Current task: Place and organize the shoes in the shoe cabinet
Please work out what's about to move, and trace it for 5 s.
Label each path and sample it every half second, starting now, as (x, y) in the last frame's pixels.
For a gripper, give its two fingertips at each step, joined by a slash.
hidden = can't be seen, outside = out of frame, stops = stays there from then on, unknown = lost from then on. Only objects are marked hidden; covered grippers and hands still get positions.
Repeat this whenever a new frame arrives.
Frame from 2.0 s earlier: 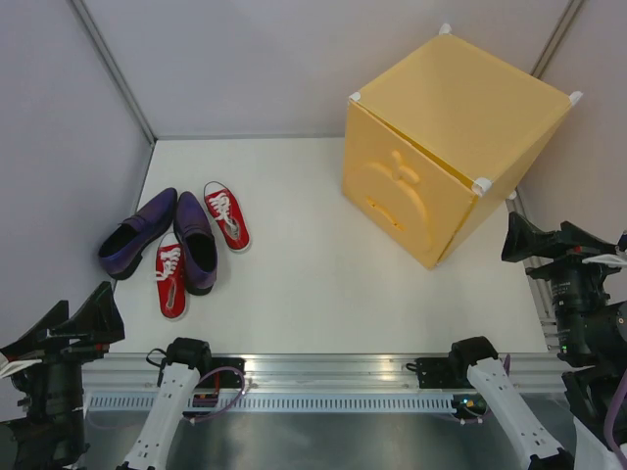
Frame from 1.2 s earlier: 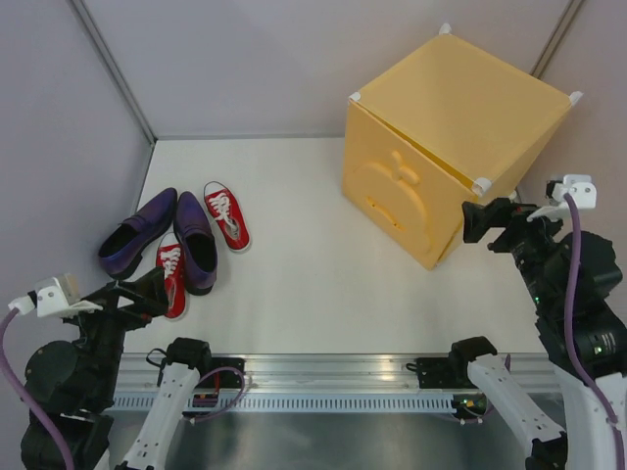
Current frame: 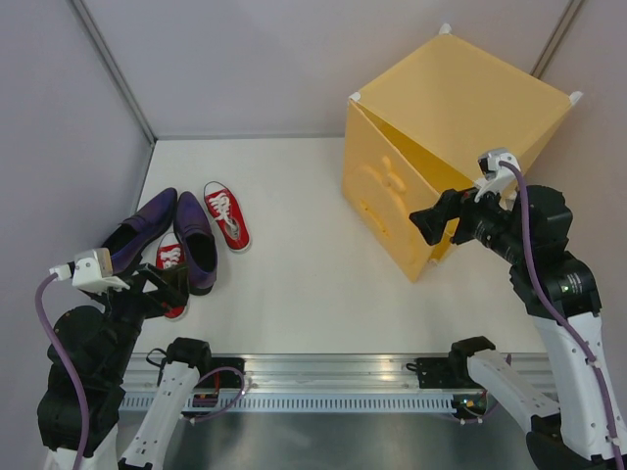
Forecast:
yellow cabinet door: (390, 191) (375, 197) (347, 195) (317, 191) (289, 186) (283, 179) (288, 183) (294, 189) (302, 191) (310, 194) (304, 192)
red sneaker: (226, 216) (226, 216) (226, 216) (226, 216) (226, 216) (226, 216) (226, 216) (226, 216) (226, 216) (227, 215) (208, 196)
robot's left gripper: (148, 270)/(185, 261) (152, 270)/(189, 262) (162, 272)/(198, 263) (170, 276)/(205, 266) (178, 279)/(212, 267) (187, 278)/(219, 266) (201, 271)/(228, 256) (212, 250)/(230, 238) (218, 237)/(234, 227) (227, 236)/(227, 236) (203, 193)/(203, 193)
robot's right gripper: (412, 214)/(444, 204) (389, 220)/(411, 208) (330, 235)/(348, 219) (275, 213)/(299, 197) (259, 178)/(288, 168) (262, 161)/(293, 153) (286, 182)/(318, 173) (303, 212)/(333, 200) (308, 218)/(337, 205) (308, 220)/(337, 206) (288, 218)/(316, 205)

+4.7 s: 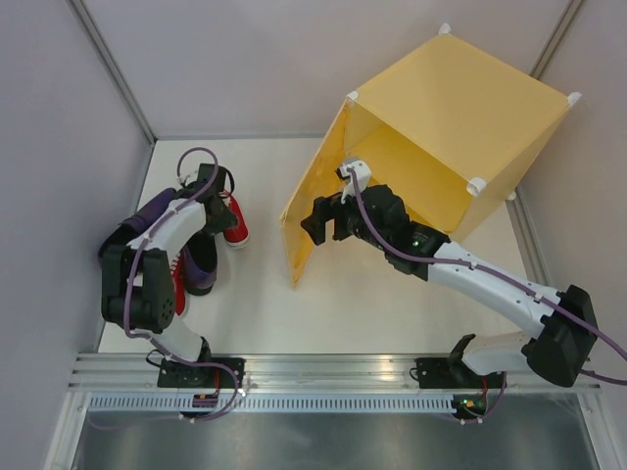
yellow cabinet door: (315, 196) (297, 190) (286, 178) (277, 166) (275, 161) stops
red sneaker: (226, 212) (195, 184) (197, 247) (199, 300) (201, 305) (202, 304) (205, 304) (235, 300) (289, 283) (289, 285) (289, 291)
robot's left gripper: (224, 227)/(224, 227) (179, 184)/(179, 184) (154, 209)/(154, 209) (169, 219)/(179, 217) (179, 257)/(211, 241) (166, 258)/(199, 238) (165, 254)/(196, 233) (169, 241)/(200, 221) (175, 240)/(207, 222) (178, 245)/(210, 228) (188, 253)/(219, 238)
robot's right gripper: (303, 222)/(331, 209) (274, 209)/(303, 196) (259, 192)/(289, 181) (253, 190)/(283, 179) (263, 253)/(288, 235) (225, 343)/(242, 316) (210, 330)/(214, 322) (256, 334)/(258, 324) (313, 299)/(312, 290) (332, 305)/(338, 275) (344, 286)/(364, 263)

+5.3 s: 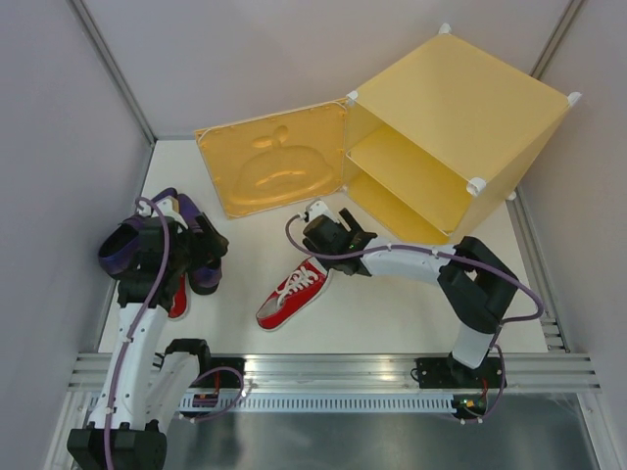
red sneaker: (294, 292) (294, 292) (294, 292) (295, 291) (297, 289) (327, 270) (366, 221) (411, 177) (417, 176) (423, 177) (427, 179)
robot's left gripper: (196, 255)/(225, 241) (193, 251)/(223, 237) (178, 254)/(209, 238) (170, 257)/(202, 240) stops
robot's right gripper: (331, 252)/(355, 234) (300, 260)/(327, 243) (268, 308)/(292, 294) (249, 324)/(270, 309) (260, 321)/(263, 319) (289, 320)/(289, 320) (330, 251)/(330, 251) (380, 198)/(380, 198) (385, 197)/(391, 194) (388, 189)/(410, 179) (372, 192)/(403, 184)

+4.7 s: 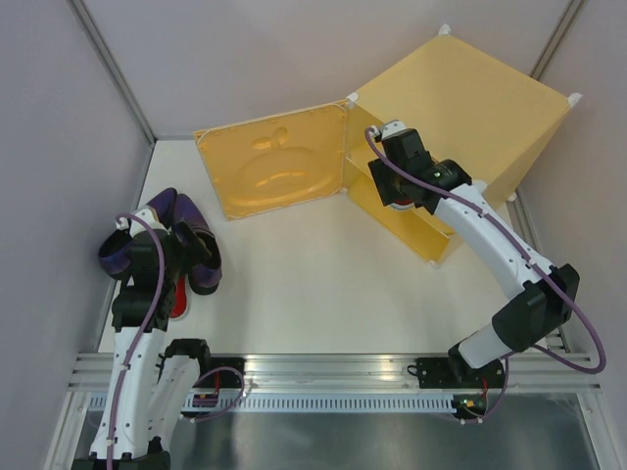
yellow shoe cabinet: (452, 150) (452, 151) (452, 151) (453, 149) (456, 147) (459, 146) (460, 145) (460, 145) (463, 144) stops
yellow cabinet door: (274, 161) (273, 162) (273, 162) (276, 161) (280, 162) (284, 166) (286, 168) (287, 170) (290, 172) (294, 176) (295, 179)
red sneaker: (425, 178) (429, 179) (430, 179) (435, 179) (443, 178) (452, 177) (457, 175) (461, 174) stops
robot's right gripper: (387, 192)/(412, 182) (377, 186)/(408, 183) (386, 190)/(417, 199) (390, 193)/(412, 202) (418, 187)/(424, 189) (425, 190)/(430, 191) (430, 188)/(435, 189) (436, 197)/(440, 197) (444, 196)/(447, 196) (428, 198)/(456, 201) (407, 202)/(440, 203)

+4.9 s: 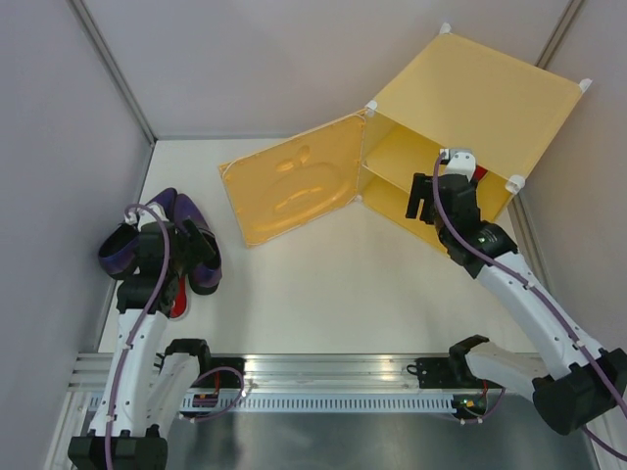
yellow cabinet door: (295, 178) (296, 180) (298, 182) (298, 183) (299, 183) (300, 184) (301, 185) (302, 187) (305, 189) (304, 183) (295, 167)
red sneaker: (171, 276) (171, 276) (171, 276) (174, 273) (166, 262) (157, 233) (179, 200) (221, 181) (286, 208) (318, 230) (296, 206)
robot's left gripper: (175, 262)/(206, 244) (153, 275)/(179, 250) (147, 296)/(168, 270) (162, 288)/(169, 279) (154, 274)/(154, 274) (135, 244)/(135, 244) (158, 207)/(158, 207) (192, 186)/(192, 186) (275, 207)/(275, 207) (305, 229)/(305, 229) (286, 209)/(286, 209)
robot's right gripper: (414, 198)/(447, 201) (387, 232)/(415, 228) (375, 239)/(401, 232) (374, 241)/(400, 233) (374, 241)/(400, 233) (374, 241)/(400, 234) (377, 241)/(403, 233) (379, 240)/(405, 232) (379, 235)/(406, 228) (397, 228)/(426, 224) (397, 231)/(426, 226)

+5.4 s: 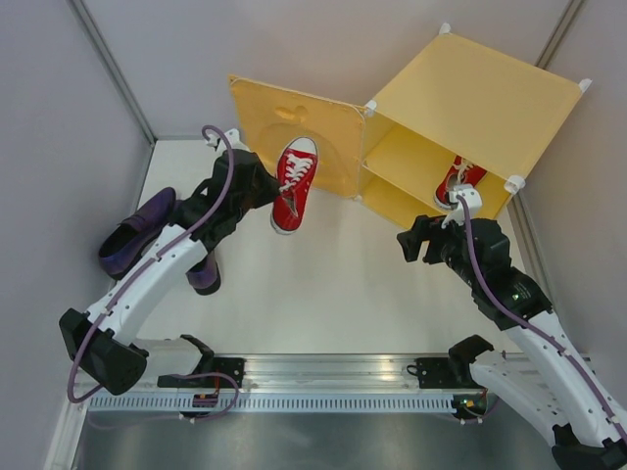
yellow cabinet door: (301, 139) (302, 143) (296, 154) (291, 163) (290, 160) (293, 151) (296, 144) (298, 141) stops
red sneaker: (294, 185) (319, 215) (339, 242) (355, 263) (355, 263) (355, 263) (355, 263) (358, 236) (367, 206) (411, 165) (423, 164)
robot's left gripper: (279, 182)/(279, 182) (327, 235)/(327, 235) (345, 248)/(345, 248) (324, 240)/(348, 237) (270, 215)/(293, 208) (254, 216)/(280, 209) (247, 214)/(273, 207) stops
robot's right gripper: (399, 235)/(428, 230) (392, 241)/(420, 235) (383, 260)/(409, 255) (369, 271)/(394, 266) (340, 277)/(364, 268) (318, 282)/(341, 272) (319, 286)/(334, 279) (330, 285)/(331, 285) (339, 239)/(340, 238) (382, 196)/(383, 196) (391, 190)/(399, 187)

